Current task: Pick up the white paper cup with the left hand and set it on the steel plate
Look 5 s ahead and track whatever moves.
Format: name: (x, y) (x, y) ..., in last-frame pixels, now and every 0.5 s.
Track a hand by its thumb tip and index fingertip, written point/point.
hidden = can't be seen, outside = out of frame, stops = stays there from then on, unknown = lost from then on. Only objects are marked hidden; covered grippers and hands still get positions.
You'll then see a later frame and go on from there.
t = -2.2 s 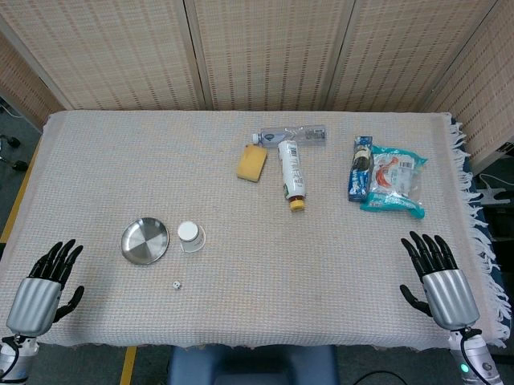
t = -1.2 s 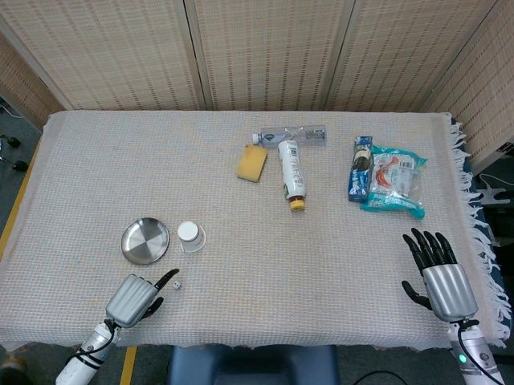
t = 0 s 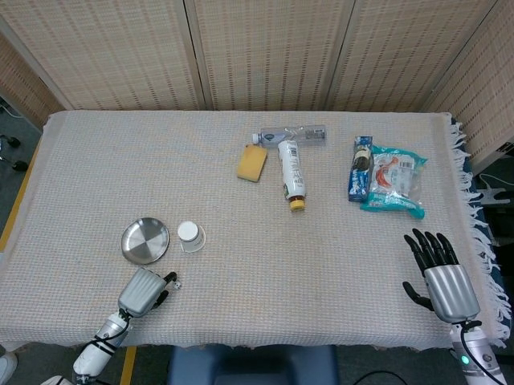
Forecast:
small white die: (177, 285) (177, 285) (173, 284) (148, 257) (149, 242) (150, 240) hidden hidden hidden hidden hidden
left robot hand: (168, 292)/(176, 278) (173, 290)/(179, 280) (171, 288)/(175, 279) (145, 262)/(149, 251) (140, 249)/(145, 230) (144, 246)/(151, 211) (165, 246)/(176, 209) (175, 246)/(187, 211) (184, 247)/(196, 220) (182, 246)/(193, 221) (177, 244)/(187, 220)

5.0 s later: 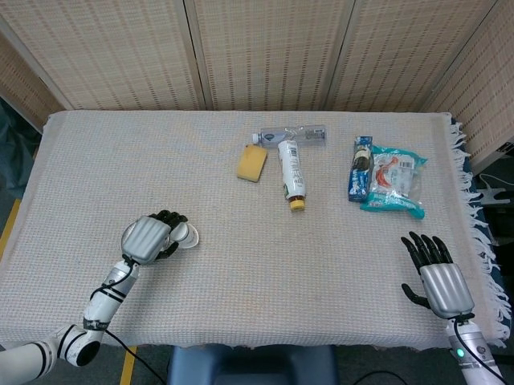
white paper cup: (184, 234) (144, 233) (140, 232) (136, 230) (143, 233) (137, 231) (145, 232) (145, 233) (143, 234) (142, 241) (145, 268)
left robot hand: (177, 244)/(187, 220) (138, 242)/(145, 217) (134, 240)/(140, 216) (131, 239)/(137, 215) (139, 242)/(145, 218) (132, 239)/(137, 215) (138, 240)/(144, 217) (140, 242)/(146, 218) (140, 244)/(145, 219) (136, 250)/(142, 226) (136, 280)/(146, 253)

